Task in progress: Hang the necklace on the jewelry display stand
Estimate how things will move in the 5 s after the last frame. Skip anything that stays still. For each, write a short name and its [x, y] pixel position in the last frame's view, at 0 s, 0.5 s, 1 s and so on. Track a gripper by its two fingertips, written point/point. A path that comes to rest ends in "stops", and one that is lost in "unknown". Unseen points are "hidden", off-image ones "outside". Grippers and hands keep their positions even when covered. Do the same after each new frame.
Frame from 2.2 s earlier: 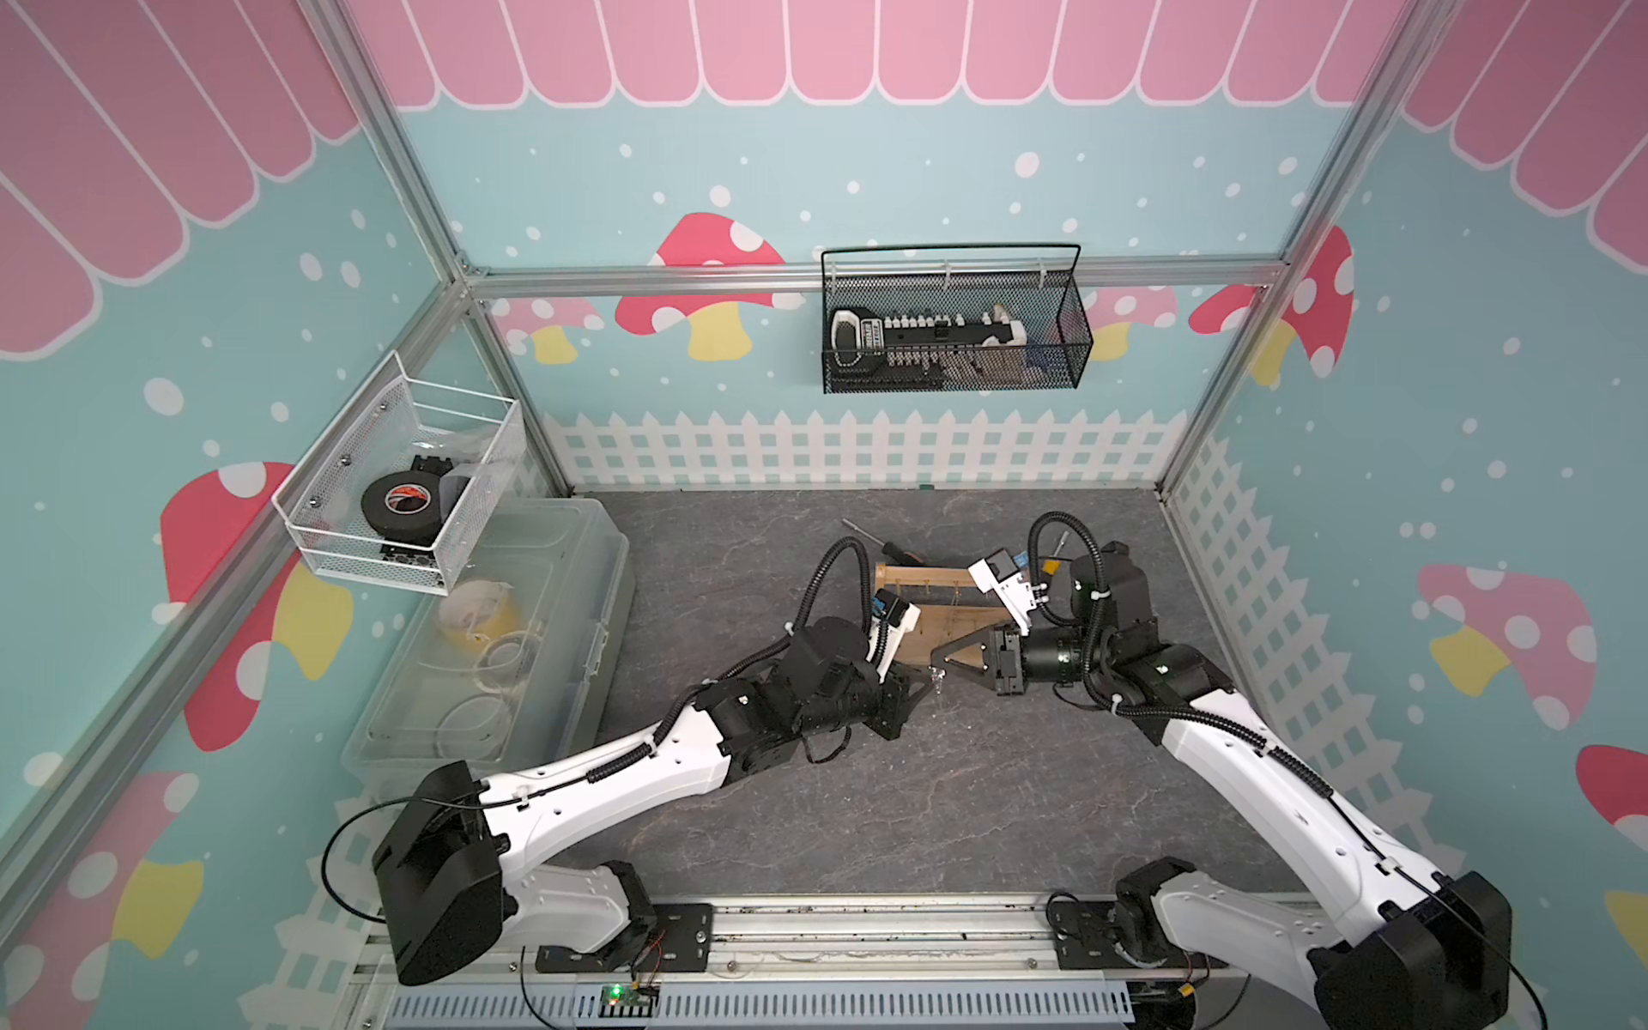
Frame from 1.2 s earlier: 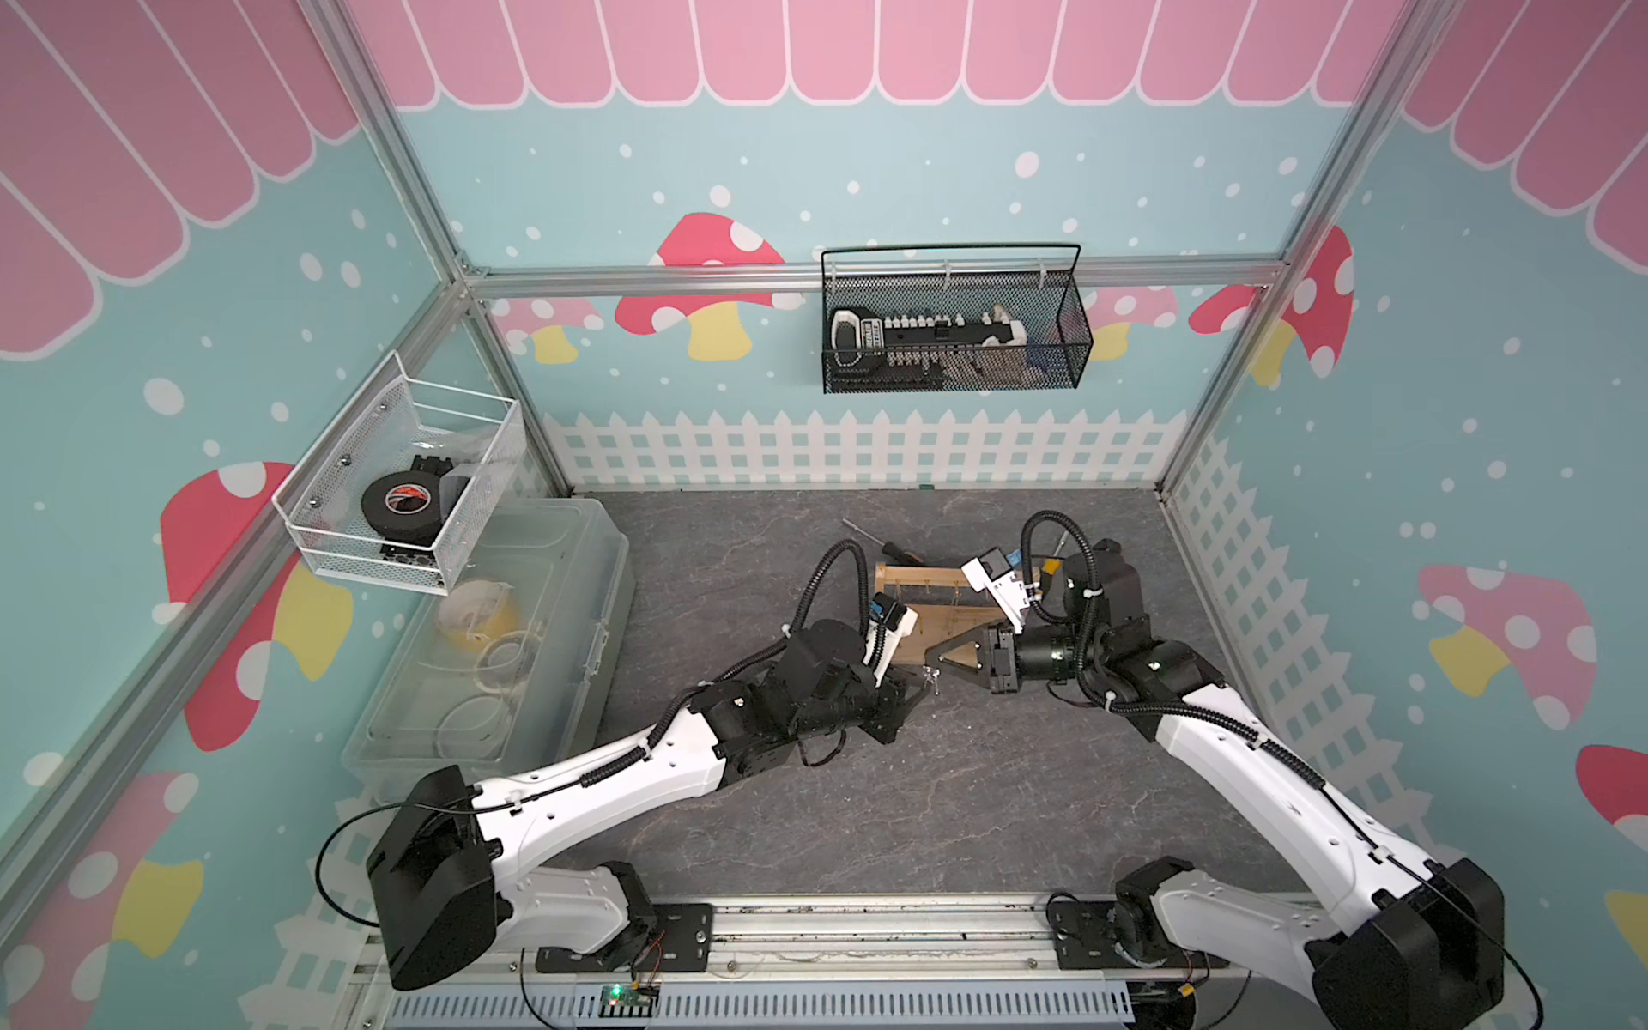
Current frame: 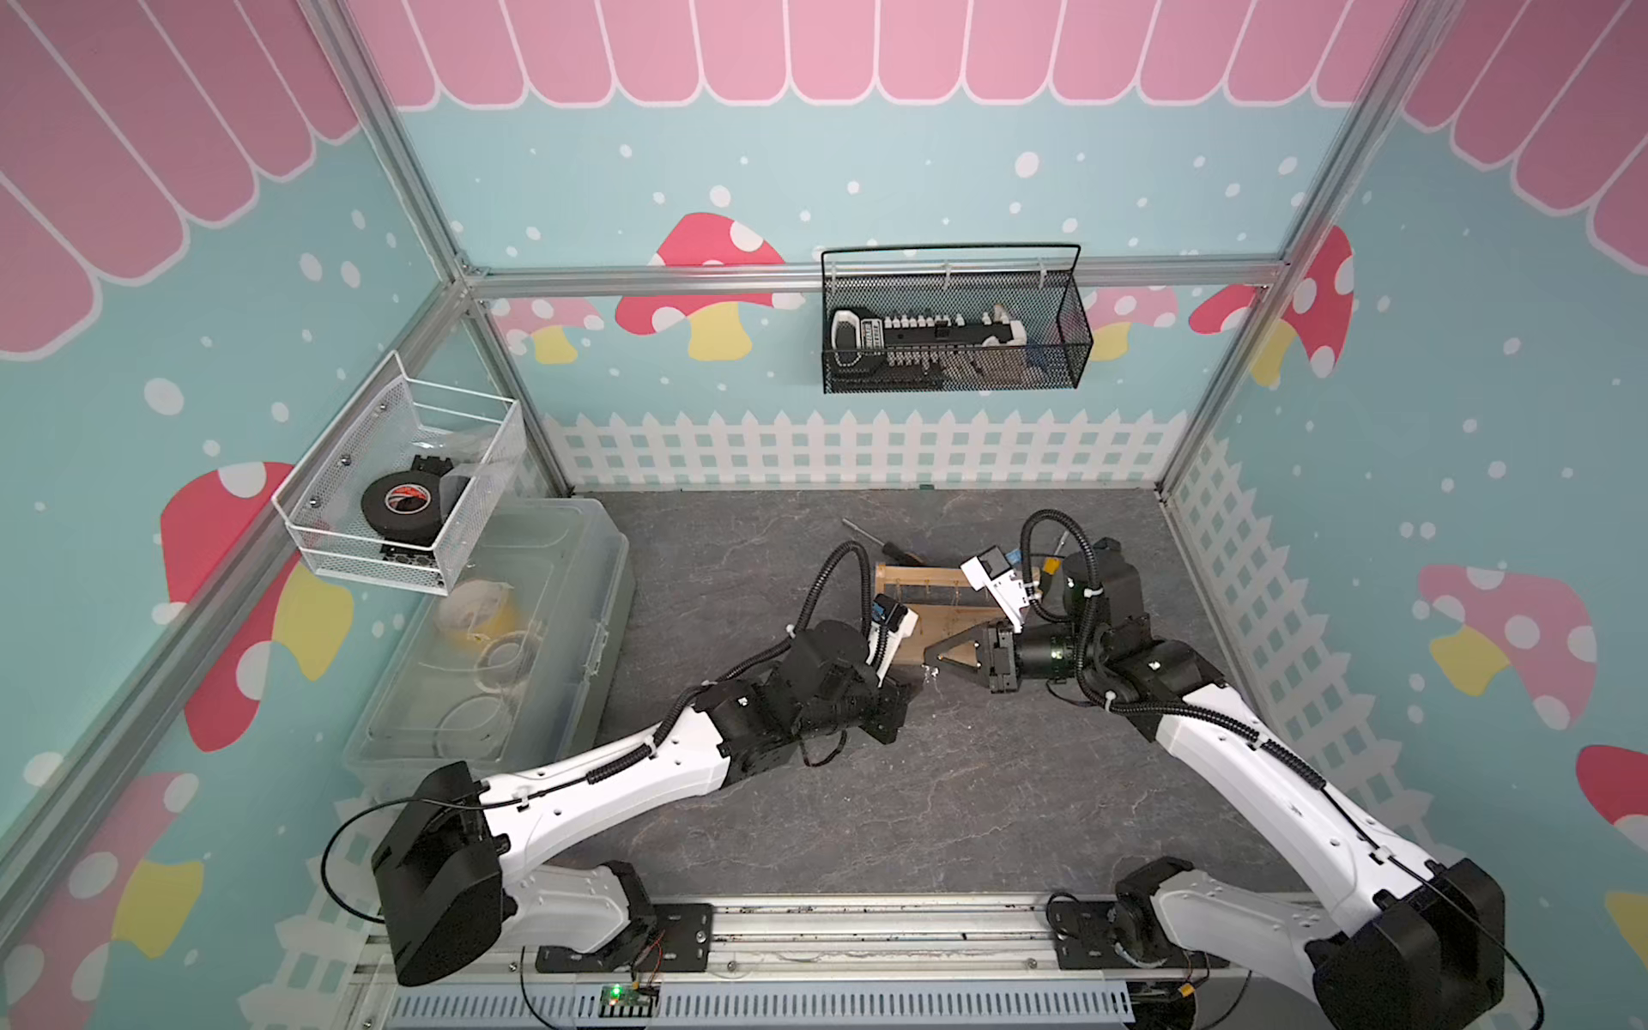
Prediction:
thin silver necklace: [930, 675] [927, 675] [924, 675] [922, 675] [920, 673] [938, 671] [960, 670] [980, 671] [985, 675] [991, 675] hidden
robot's left gripper: [921, 685]/[923, 686] [920, 684]/[924, 686] [918, 679]/[930, 686] [919, 684]/[933, 693] [921, 678]/[933, 686] [921, 671]/[922, 671] [931, 640]/[931, 640] [968, 624]/[968, 624] [976, 632]/[976, 632] [983, 645]/[983, 646] [968, 660]/[968, 660]
robot's right gripper: [925, 656]/[926, 656] [924, 657]/[924, 657] [920, 658]/[920, 657] [920, 654]/[920, 654] [915, 652]/[915, 652] [922, 658]/[922, 657] [949, 669]/[950, 668] [987, 655]/[1002, 650] [983, 654]/[1001, 646] [977, 653]/[993, 642] [970, 658]/[985, 646]

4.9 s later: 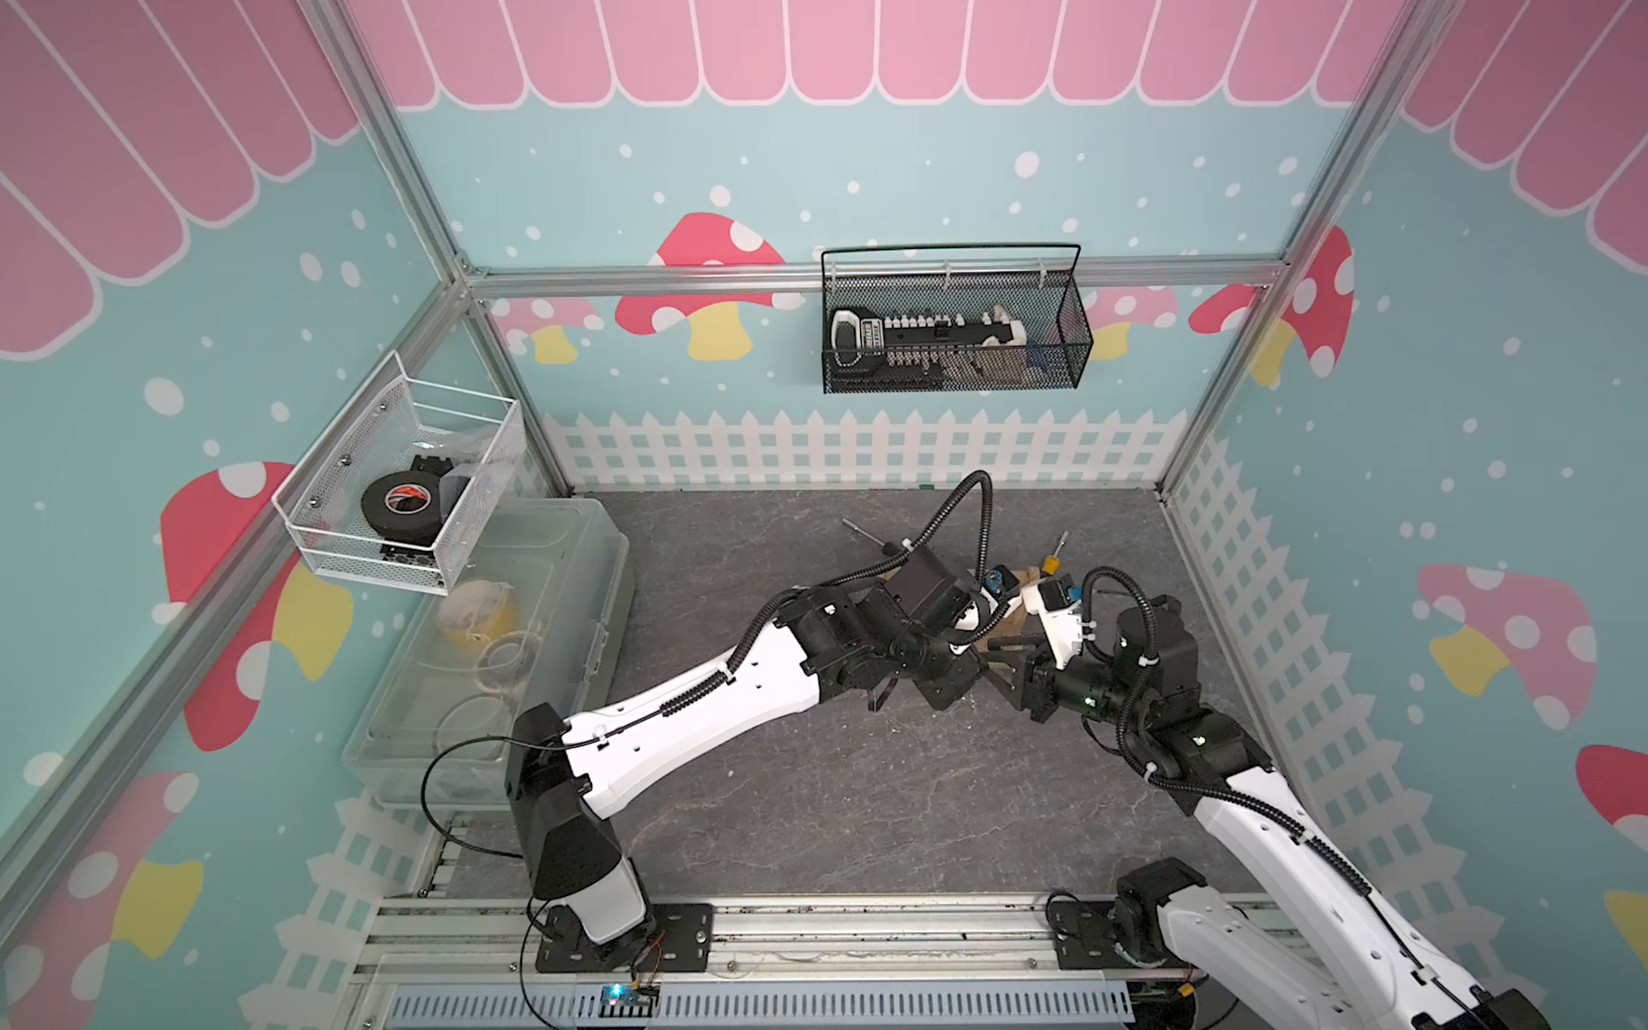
robot's left gripper: [971, 660]/[971, 660] [964, 648]/[964, 648] [966, 640]/[966, 640] [965, 637]/[965, 637] [965, 637]/[965, 637] [966, 637]/[966, 637] [961, 622]/[961, 623] [985, 618]/[985, 618] [1012, 590]/[1012, 591] stops
robot's right gripper: [972, 658]/[987, 646] [968, 661]/[982, 647] [962, 654]/[974, 642] [958, 647]/[969, 636] [950, 643]/[961, 633] [946, 641]/[953, 633] [967, 629]/[968, 628] [1006, 618]/[1008, 617] [1025, 605]/[1027, 605] [1041, 594]/[1043, 594] [1033, 594]/[1035, 594]

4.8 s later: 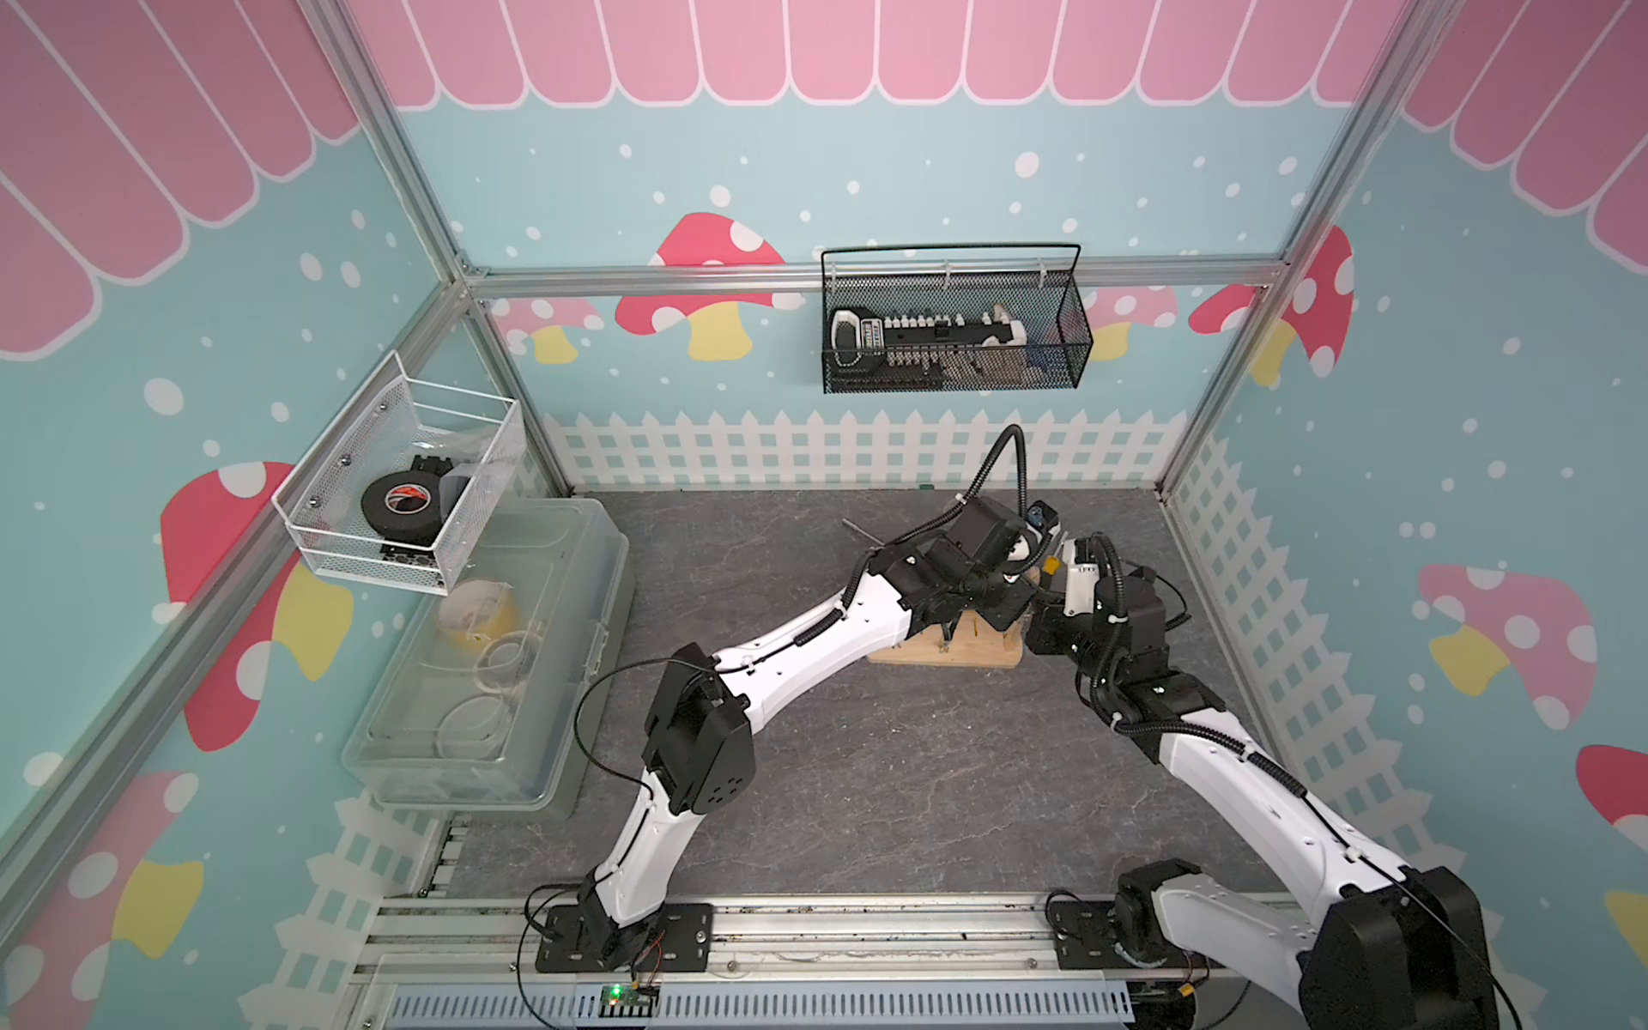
robot's left gripper: [1020, 583]/[1020, 583] [1012, 586]/[1012, 586] [1008, 578]/[1014, 584] [1001, 570]/[1013, 579] [984, 558]/[997, 566] [979, 559]/[992, 566] stops
robot's right gripper: [1034, 595]/[1036, 595] [1031, 598]/[1033, 598] [1033, 610]/[1035, 610] [1027, 616]/[1028, 616] [1014, 620]/[1016, 620] [1007, 625]/[1009, 625] [1012, 626]/[1013, 627] [1009, 629]/[1020, 630] stops

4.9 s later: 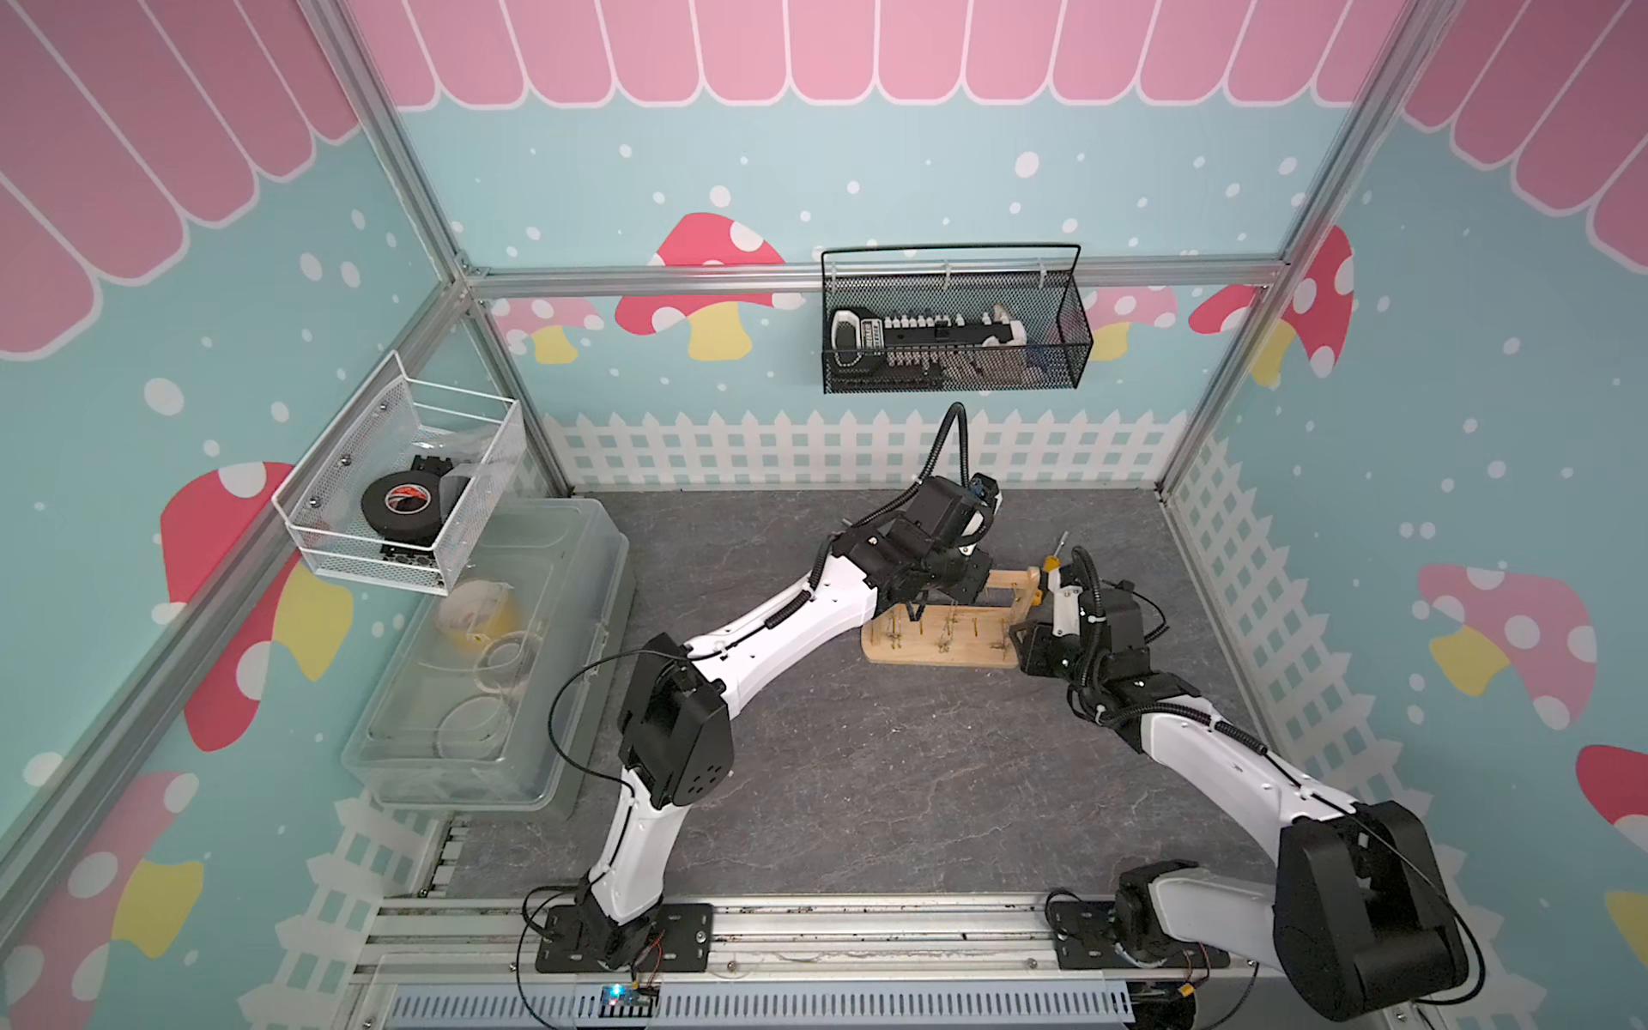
robot's left gripper: [971, 559]/[984, 566] [950, 556]/[964, 561] [984, 658]/[1005, 666] [1000, 623]/[1016, 626] stops
robot's right gripper: [1011, 630]/[1030, 632] [1019, 628]/[1033, 630] [1044, 624]/[1058, 627] stops

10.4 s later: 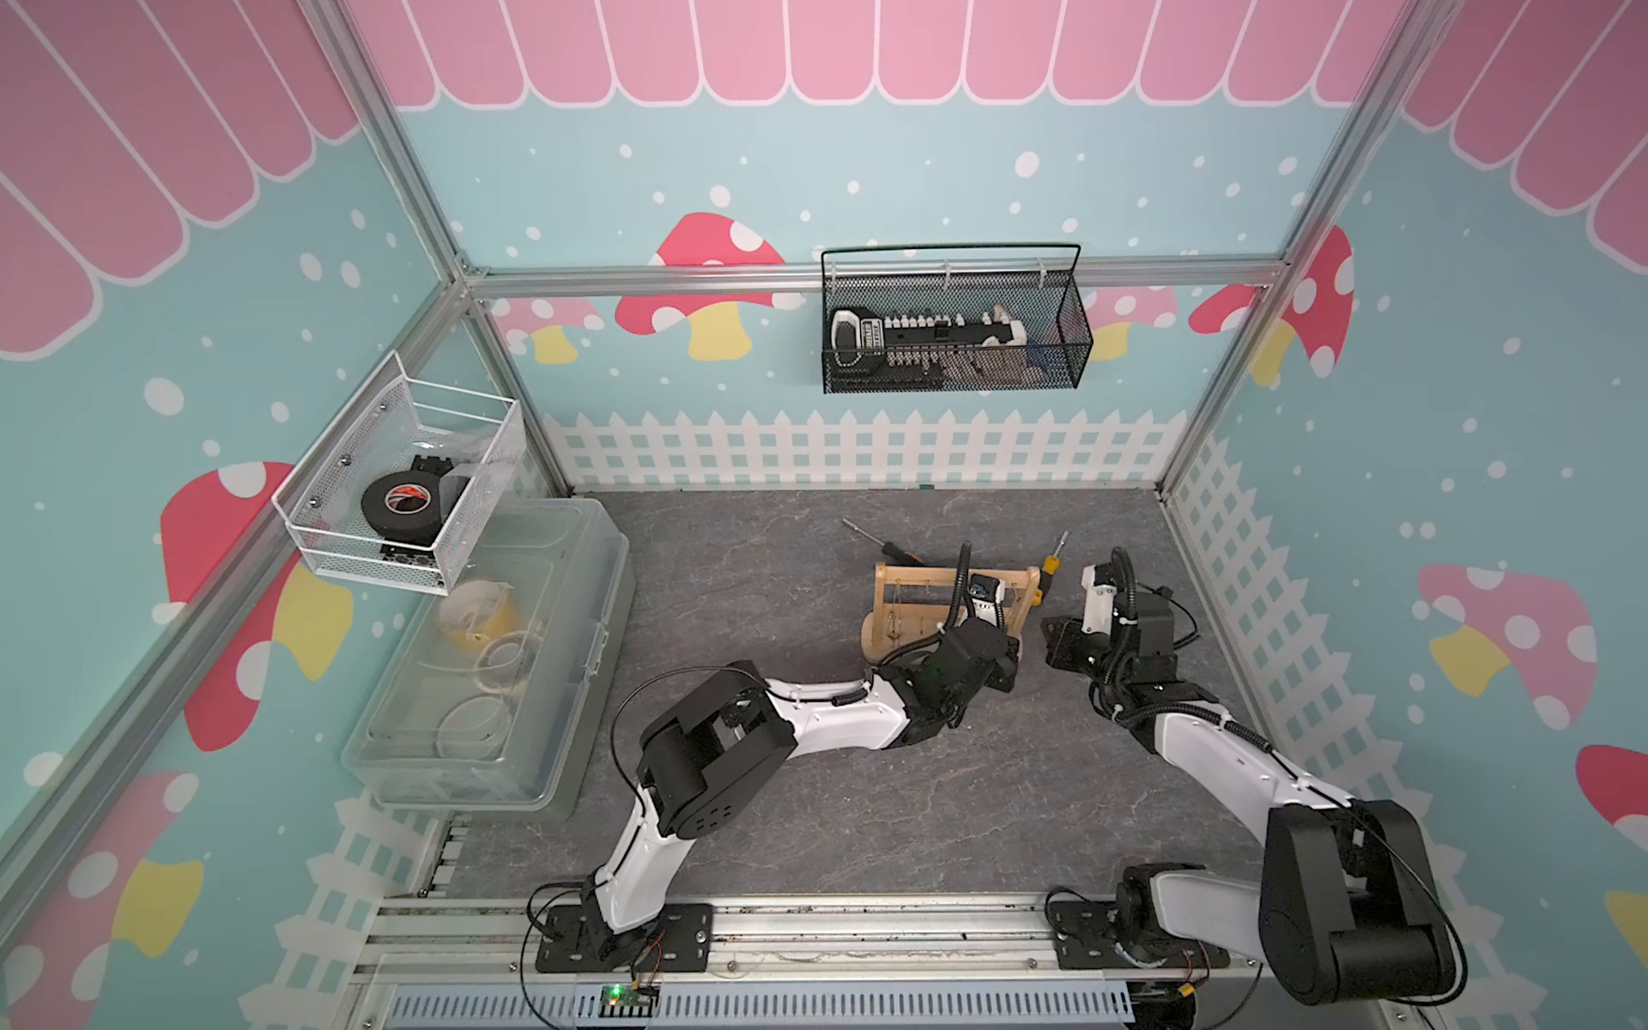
robot's right gripper: [1043, 622]/[1053, 624] [1043, 622]/[1053, 624] [1042, 622]/[1052, 624] [1042, 622]/[1052, 624] [1039, 622]/[1049, 624] [1039, 622]/[1049, 624] [1035, 625]/[1045, 627] [1016, 621]/[1025, 622] [1008, 619]/[1019, 620] [1020, 625]/[1034, 626] [1005, 630]/[1018, 630]

